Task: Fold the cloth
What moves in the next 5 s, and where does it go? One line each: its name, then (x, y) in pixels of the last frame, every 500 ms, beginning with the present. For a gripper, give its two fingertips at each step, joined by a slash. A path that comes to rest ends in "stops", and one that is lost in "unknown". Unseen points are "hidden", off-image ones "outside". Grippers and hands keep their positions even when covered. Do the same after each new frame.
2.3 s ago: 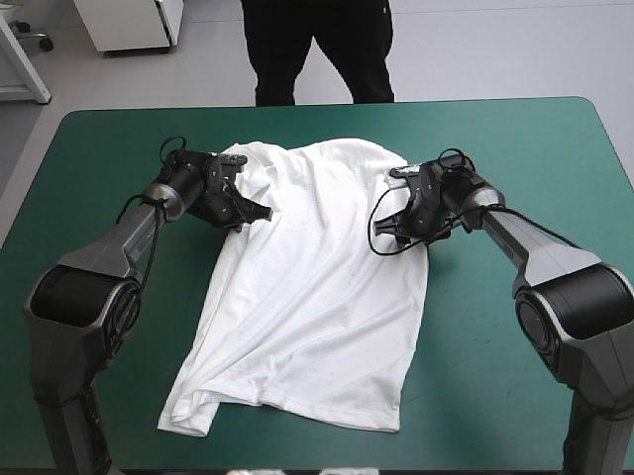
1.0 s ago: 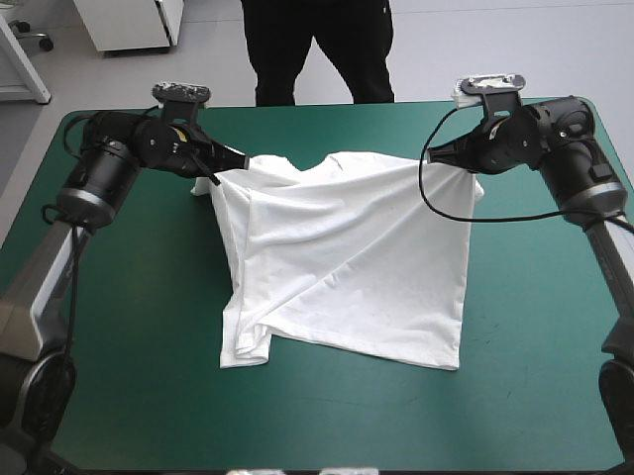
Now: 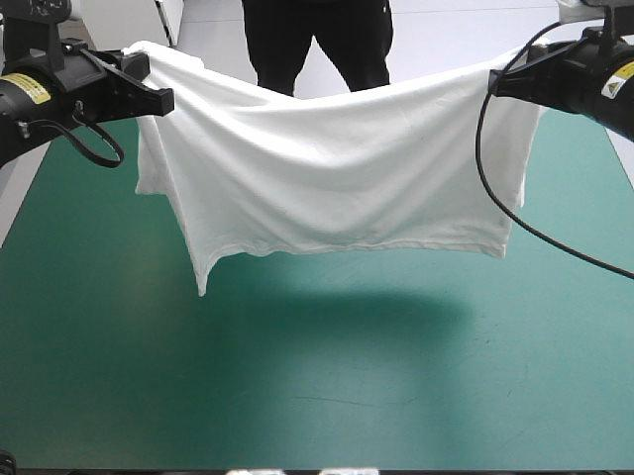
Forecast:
white cloth: (337, 164) (336, 166) (353, 86) (352, 163) (349, 207) (344, 233) (345, 243) stops
left gripper: (139, 75)/(145, 67) (179, 51)/(184, 45) (201, 23)/(207, 19) (214, 146)/(219, 144) (214, 229)/(219, 227) (213, 279)/(220, 277) (204, 299)/(220, 297) (179, 256)/(202, 245) (176, 214)/(197, 198) (195, 228)/(216, 222) (207, 236)/(220, 234)
right gripper: (523, 69)/(529, 75) (484, 66)/(489, 71) (504, 39)/(508, 44) (482, 146)/(486, 149) (472, 227)/(476, 230) (470, 281)/(477, 284) (473, 294)/(487, 298) (488, 253)/(506, 270) (503, 215)/(517, 242) stops

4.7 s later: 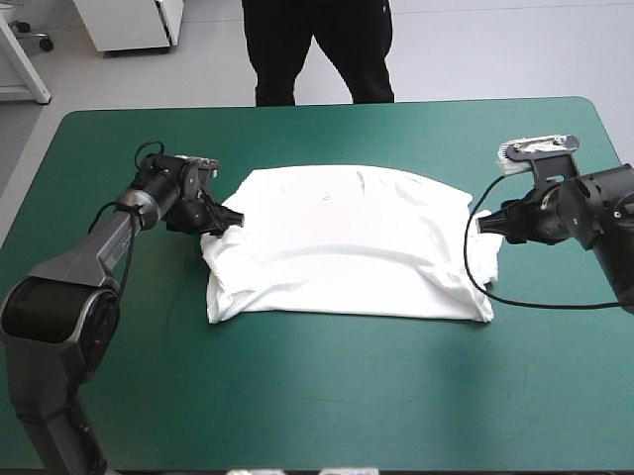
left gripper: (199, 237)/(221, 235) (214, 235)/(219, 234) (238, 223)/(243, 222) (246, 225)/(260, 227) (234, 215)/(255, 205) (217, 204)/(236, 180) (205, 204)/(222, 174) (202, 208)/(218, 177) (190, 211)/(208, 179) (173, 222)/(191, 188) (189, 271)/(209, 247)
right gripper: (503, 215)/(517, 241) (503, 215)/(517, 241) (503, 215)/(517, 243) (502, 215)/(516, 243) (487, 217)/(501, 241) (477, 226)/(489, 247) (463, 232)/(472, 247) (436, 229)/(442, 235) (414, 229)/(422, 237) (463, 195)/(475, 218) (506, 180)/(521, 212)

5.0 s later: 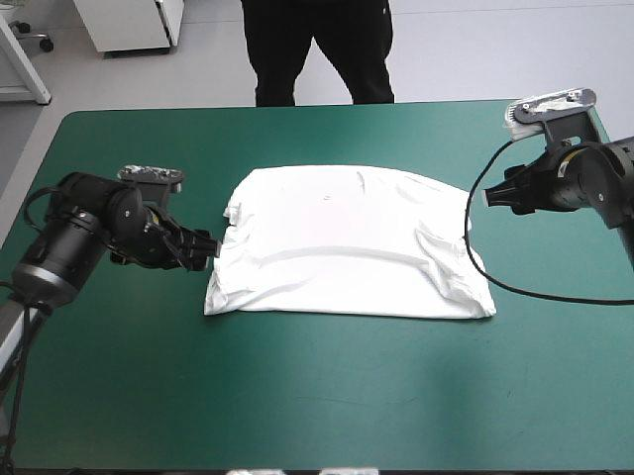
white cloth: (347, 244) (347, 244) (347, 244) (347, 244) (347, 244) (347, 244) (346, 242) (344, 236) (341, 228) (339, 219) (339, 218)
left gripper: (188, 269)/(207, 244) (198, 292)/(229, 286) (217, 302)/(239, 305) (232, 302)/(240, 304) (236, 303)/(241, 303) (236, 303)/(241, 303) (230, 296)/(235, 296) (218, 277)/(223, 275) (214, 245)/(219, 242) (221, 192)/(227, 189) (225, 191)/(234, 188)
right gripper: (506, 180)/(521, 212) (505, 181)/(520, 214) (496, 221)/(511, 251) (476, 276)/(491, 301) (462, 295)/(476, 314) (458, 301)/(468, 311) (467, 302)/(472, 305) (475, 276)/(480, 279) (471, 230)/(476, 234) (452, 189)/(457, 193) (446, 192)/(453, 198)

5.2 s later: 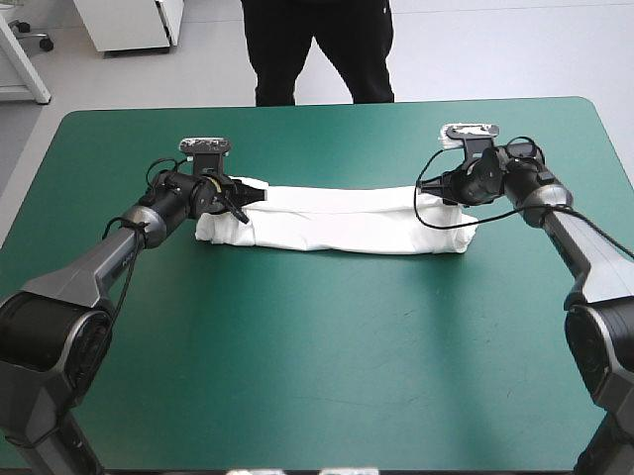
white cloth: (339, 218) (340, 217) (340, 217) (340, 217) (340, 217) (340, 217) (338, 215) (335, 213) (332, 211) (328, 204) (312, 200)
left gripper: (227, 191)/(237, 188) (210, 177)/(230, 164) (233, 188)/(243, 177) (286, 205)/(292, 201) (322, 225)/(327, 223) (331, 230)/(336, 228) (331, 230)/(336, 228) (331, 230)/(336, 228) (331, 230)/(336, 228) (311, 212)/(316, 210) (266, 173)/(271, 169)
right gripper: (443, 193)/(452, 201) (461, 170)/(475, 190) (543, 156)/(547, 186) (556, 155)/(554, 189) (523, 170)/(514, 194) (495, 182)/(482, 202) (475, 188)/(465, 205) (457, 193)/(451, 204) (439, 198)/(436, 204) (433, 174)/(430, 180) (386, 162)/(383, 168)

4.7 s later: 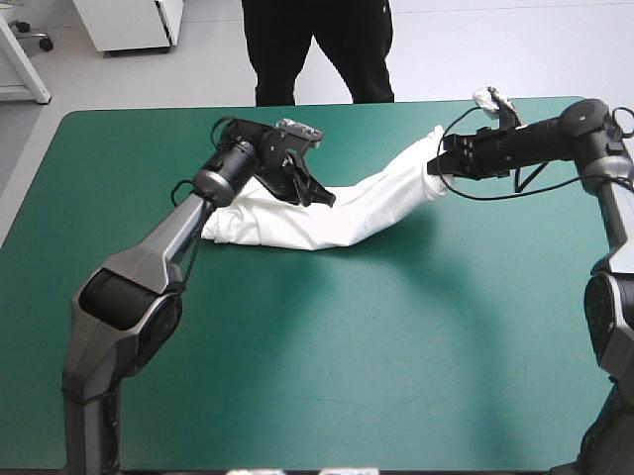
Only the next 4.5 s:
white cloth: (326, 201) (302, 199) (283, 202) (277, 211) (276, 213) (276, 213) (277, 213) (312, 211) (450, 218) (553, 258)
left gripper: (303, 205)/(308, 203) (239, 150)/(245, 144) (192, 119)/(199, 111) (185, 116)/(192, 108) (183, 115)/(190, 107) (181, 114)/(188, 107) (179, 113)/(186, 106) (174, 111)/(181, 104) stops
right gripper: (431, 163)/(428, 169) (353, 160)/(351, 166) (286, 173)/(284, 178) (278, 173)/(278, 180) (293, 181)/(293, 191) (311, 192)/(310, 205) (329, 204)/(328, 218) (373, 218)/(372, 224) (513, 235)/(511, 241) (619, 292)/(616, 298)

